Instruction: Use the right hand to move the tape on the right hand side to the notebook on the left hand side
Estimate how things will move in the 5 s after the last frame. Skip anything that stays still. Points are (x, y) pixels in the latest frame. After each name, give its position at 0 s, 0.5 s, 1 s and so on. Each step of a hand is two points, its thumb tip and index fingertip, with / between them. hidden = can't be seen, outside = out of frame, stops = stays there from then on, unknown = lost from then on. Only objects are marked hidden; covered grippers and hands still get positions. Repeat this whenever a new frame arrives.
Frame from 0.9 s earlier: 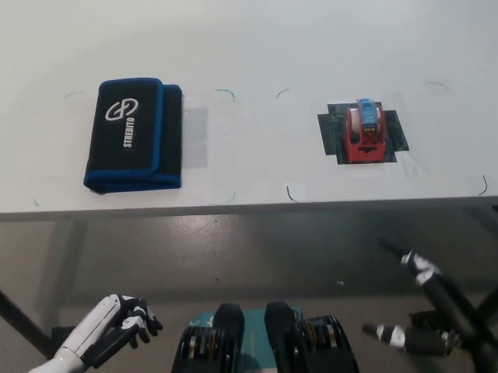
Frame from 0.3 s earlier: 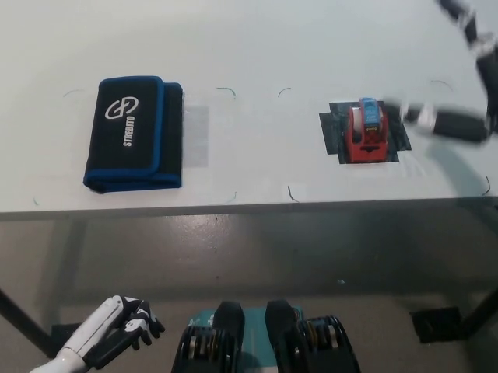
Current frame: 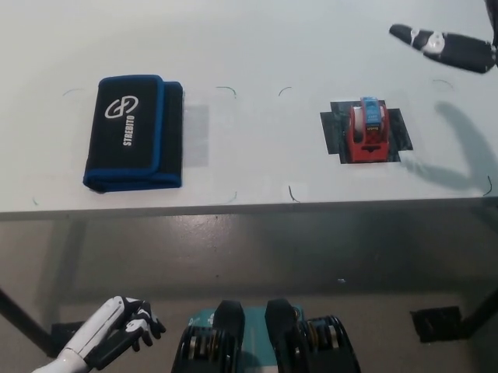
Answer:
red tape dispenser: (366, 131) (366, 131) (366, 131) (366, 131) (347, 134) (301, 143) (256, 155) (238, 162) stops
right robot hand: (391, 30)/(459, 0) (399, 19)/(445, 0) (381, 69)/(416, 42) (363, 107)/(393, 83) (335, 116)/(363, 94) (287, 125)/(314, 100) (244, 133)/(268, 109) (226, 138)/(246, 115) (245, 123)/(265, 95) (290, 119)/(316, 70) (347, 215)/(374, 150)

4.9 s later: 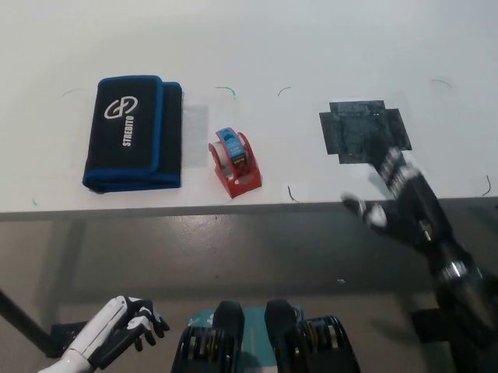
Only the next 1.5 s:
right robot hand: (344, 200)/(371, 138) (359, 273)/(384, 200) (371, 331)/(394, 251) (368, 333)/(391, 254)

